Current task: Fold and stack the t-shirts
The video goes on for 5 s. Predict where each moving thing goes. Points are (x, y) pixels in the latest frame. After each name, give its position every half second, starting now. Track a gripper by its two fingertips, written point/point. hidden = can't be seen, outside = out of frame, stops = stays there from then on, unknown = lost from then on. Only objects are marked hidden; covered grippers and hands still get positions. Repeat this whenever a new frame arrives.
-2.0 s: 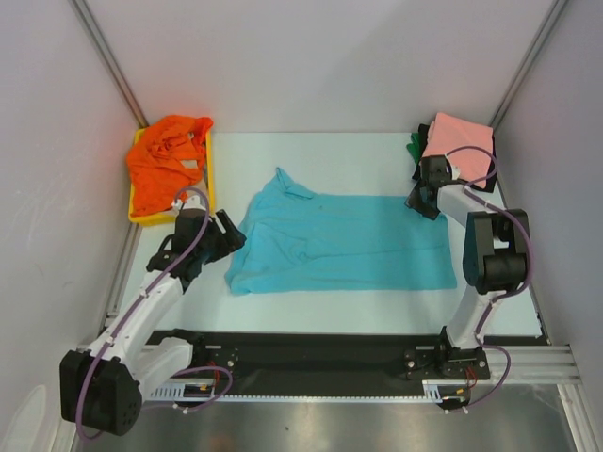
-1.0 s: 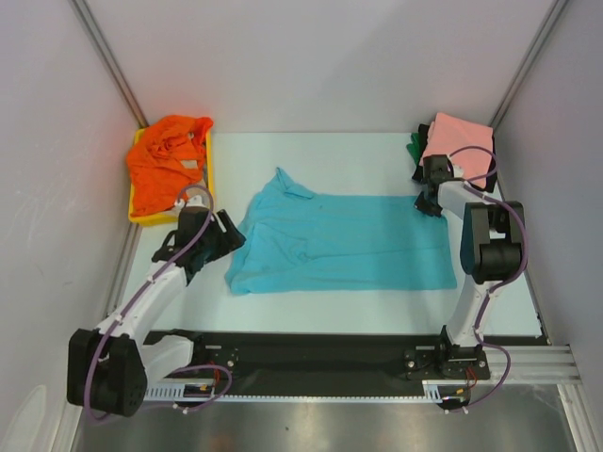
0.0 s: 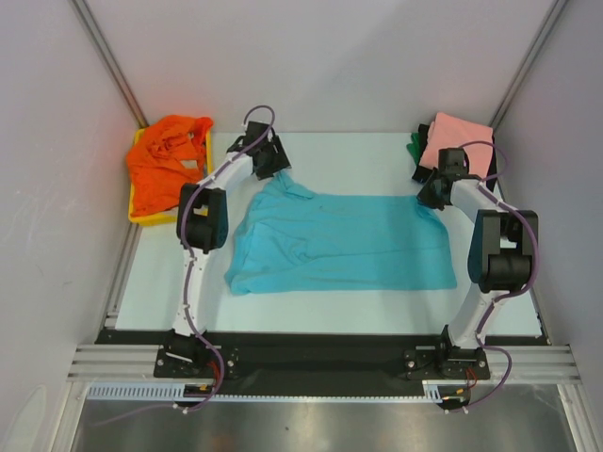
turquoise t-shirt: (336, 242) (336, 242) (337, 244) (341, 251) (343, 254) (342, 257) (342, 257) (342, 257) (345, 254) (347, 216) (347, 213)
robot's left gripper: (274, 175)/(290, 167) (286, 172)/(287, 172) (271, 178)/(271, 178) (261, 210)/(261, 210) (257, 231)/(257, 231) (255, 248)/(255, 248) (242, 275)/(260, 268) (238, 271)/(261, 262) (259, 243)/(259, 243) (285, 152)/(292, 150) (252, 139)/(276, 128)
robot's right gripper: (421, 202)/(421, 202) (420, 203)/(420, 203) (431, 202)/(431, 202) (448, 204)/(448, 204) (447, 210)/(447, 210) (449, 219)/(449, 219) (442, 209)/(465, 229) (402, 215)/(429, 227) (393, 226)/(421, 235) (384, 229)/(412, 236) (367, 254)/(397, 256)

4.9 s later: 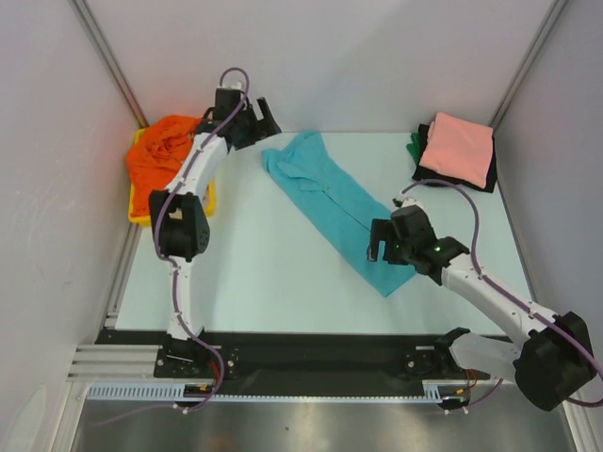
turquoise t-shirt: (347, 213) (347, 213) (339, 217) (318, 227) (301, 234) stops
robot's left gripper: (255, 142)/(279, 131) (228, 169)/(255, 156) (222, 202)/(249, 190) (214, 218)/(243, 208) (217, 257)/(244, 247) (231, 279)/(258, 269) (230, 279)/(257, 268) (230, 280)/(258, 269) (231, 280)/(259, 270) (235, 284)/(263, 274) (249, 312)/(272, 307)
robot's right gripper: (368, 252)/(398, 254) (367, 282)/(391, 280) (372, 284)/(372, 284) (274, 289)/(274, 289) (285, 294)/(310, 286) (313, 324)/(333, 322) (310, 323)/(323, 322) (317, 324)/(331, 323) (314, 323)/(319, 323) (339, 323)/(339, 323) (342, 323)/(342, 323)

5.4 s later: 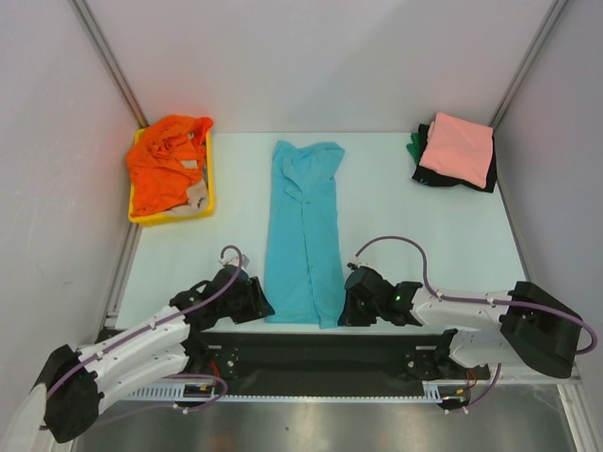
turquoise t-shirt: (305, 236) (305, 242) (306, 241) (306, 223) (306, 217) (305, 215) (305, 215) (305, 215) (305, 215) (305, 215) (309, 225)
robot's left gripper: (260, 315)/(273, 311) (272, 320)/(272, 320) (270, 312)/(270, 312) (266, 257)/(266, 257) (271, 221)/(271, 221) (264, 207)/(279, 201) (247, 237)/(267, 229) (252, 273)/(272, 265) (262, 270)/(273, 265) (274, 267)/(274, 267) (275, 271)/(275, 271)
robot's right gripper: (341, 323)/(341, 323) (336, 326)/(336, 326) (341, 338)/(341, 338) (340, 264)/(340, 264) (339, 228)/(339, 228) (323, 206)/(343, 208) (340, 241)/(361, 244) (336, 261)/(344, 263) (339, 266)/(340, 266) (340, 266)/(340, 266) (350, 271)/(350, 271)

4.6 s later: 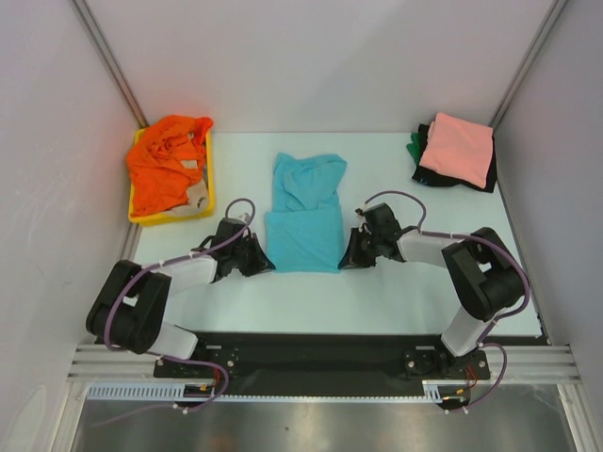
turquoise t-shirt: (305, 215) (310, 228) (312, 248) (314, 252) (315, 245) (316, 240) (315, 225) (315, 228) (315, 228) (315, 228) (340, 217)
robot's left gripper: (274, 267)/(274, 267) (274, 274)/(274, 274) (266, 296)/(266, 296) (264, 284)/(264, 284) (272, 236)/(272, 236) (277, 213)/(277, 213) (278, 183)/(282, 182) (258, 193)/(278, 184) (232, 236)/(255, 229) (220, 249)/(245, 247) (221, 247)/(246, 244)
robot's right gripper: (340, 267)/(340, 267) (353, 273)/(353, 273) (359, 303)/(359, 303) (362, 290)/(362, 290) (365, 241)/(365, 241) (364, 224)/(364, 224) (359, 203)/(360, 204) (356, 215)/(381, 223) (345, 215)/(361, 223) (341, 222)/(341, 222) (366, 202)/(366, 202)

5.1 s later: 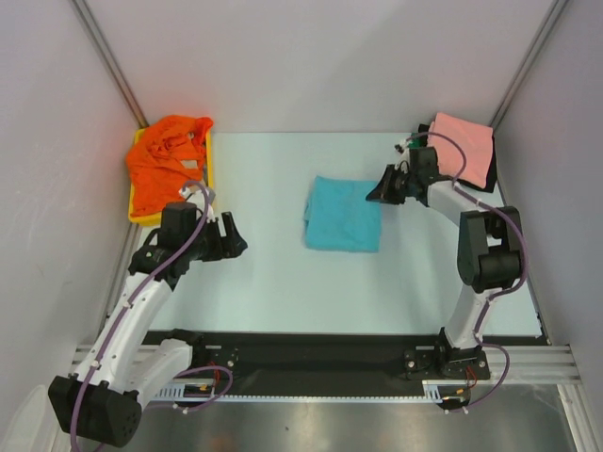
turquoise t-shirt: (344, 216) (386, 181) (416, 154) (431, 144) (448, 142) (455, 151) stops
robot's right gripper: (369, 199)/(369, 199) (401, 160)/(401, 160) (431, 126)/(431, 126) (448, 113)/(448, 113) (475, 117)/(475, 117) (494, 140)/(494, 140) (478, 146)/(502, 157) (489, 150)/(511, 169) (468, 174)/(481, 190) (472, 177)/(472, 177) (489, 174)/(489, 174)

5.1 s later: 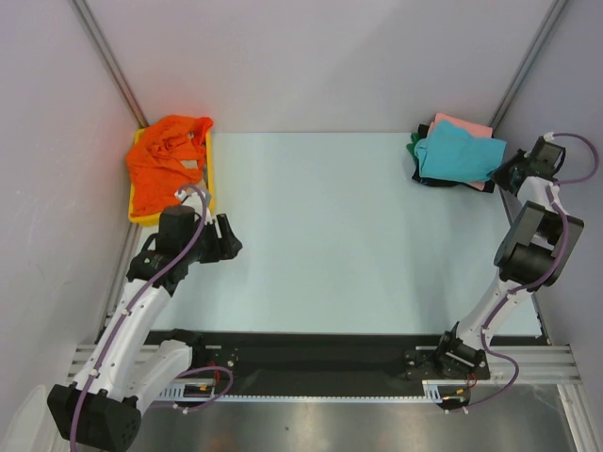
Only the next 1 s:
robot's right gripper: (491, 175)/(491, 175) (486, 175)/(500, 191) (476, 144)/(496, 162)

